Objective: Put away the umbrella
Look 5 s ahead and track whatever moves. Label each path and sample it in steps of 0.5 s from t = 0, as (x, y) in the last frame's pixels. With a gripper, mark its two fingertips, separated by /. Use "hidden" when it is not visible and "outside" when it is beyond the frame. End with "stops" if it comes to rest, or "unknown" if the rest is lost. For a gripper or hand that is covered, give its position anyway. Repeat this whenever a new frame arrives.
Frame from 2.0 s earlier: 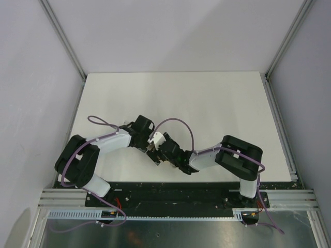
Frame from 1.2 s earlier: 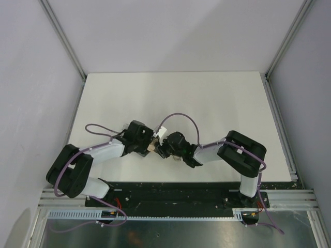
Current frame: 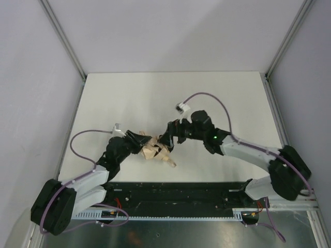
beige and black folding umbrella: (154, 149) (155, 142) (156, 136) (157, 129) (159, 130) (168, 135) (166, 138) (162, 143) (157, 148) stops
robot's left gripper: (148, 139)/(150, 136) (149, 122)/(149, 120) (152, 120)/(149, 115) (152, 120)/(150, 116) (153, 121)/(151, 116) (161, 131)/(160, 125) (159, 133)/(159, 128) (155, 136)/(156, 131) (154, 141)/(156, 136) (151, 140)/(153, 135) (154, 139)/(156, 133)
robot's right gripper: (158, 140)/(168, 134) (189, 125)/(198, 131) (174, 129)/(175, 138) (161, 127)/(159, 133) (157, 127)/(157, 127) (166, 114)/(166, 114) (171, 118)/(171, 118) (171, 127)/(171, 127) (153, 142)/(153, 142) (156, 138)/(156, 138) (154, 141)/(154, 141)

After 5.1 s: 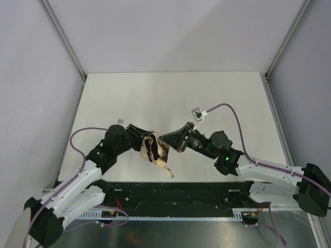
beige and black folding umbrella: (155, 148) (156, 150) (157, 145) (158, 130) (159, 124) (159, 122) (163, 131) (163, 141) (157, 145) (152, 149) (150, 154)
robot's left gripper: (155, 139)/(156, 134) (153, 135)/(154, 131) (152, 137)/(153, 133) (152, 109)/(152, 105) (153, 107)/(152, 103) (153, 105)/(152, 101) (160, 111)/(158, 107) (161, 132)/(161, 126) (160, 135)/(162, 130) (157, 147)/(160, 142) (150, 153)/(155, 149)
robot's right gripper: (159, 137)/(159, 137) (164, 126)/(164, 126) (181, 113)/(187, 114) (177, 143)/(182, 155) (160, 141)/(160, 154) (155, 142)/(154, 153) (157, 135)/(157, 135) (181, 116)/(181, 116) (164, 129)/(164, 129) (143, 157)/(143, 157) (143, 165)/(143, 165)

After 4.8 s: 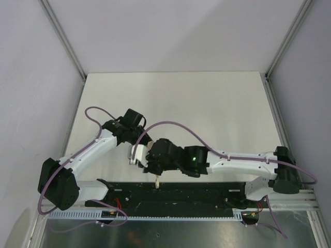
robot's left gripper: (151, 151)/(156, 147) (149, 154)/(154, 150) (147, 152)/(153, 149) (148, 151)/(154, 149) (148, 150)/(153, 148) (148, 149)/(154, 146) (146, 148)/(151, 146) (147, 148)/(152, 146) (146, 147)/(153, 144) (135, 127)/(151, 120) (109, 110)/(125, 108)
robot's right gripper: (142, 167)/(142, 167) (144, 161)/(144, 161) (144, 168)/(144, 168) (150, 165)/(150, 165) (148, 166)/(148, 165) (144, 172)/(145, 167) (139, 166)/(143, 158) (136, 164)/(145, 152) (148, 169)/(156, 160) (179, 144)/(190, 139) (214, 131)/(229, 127)

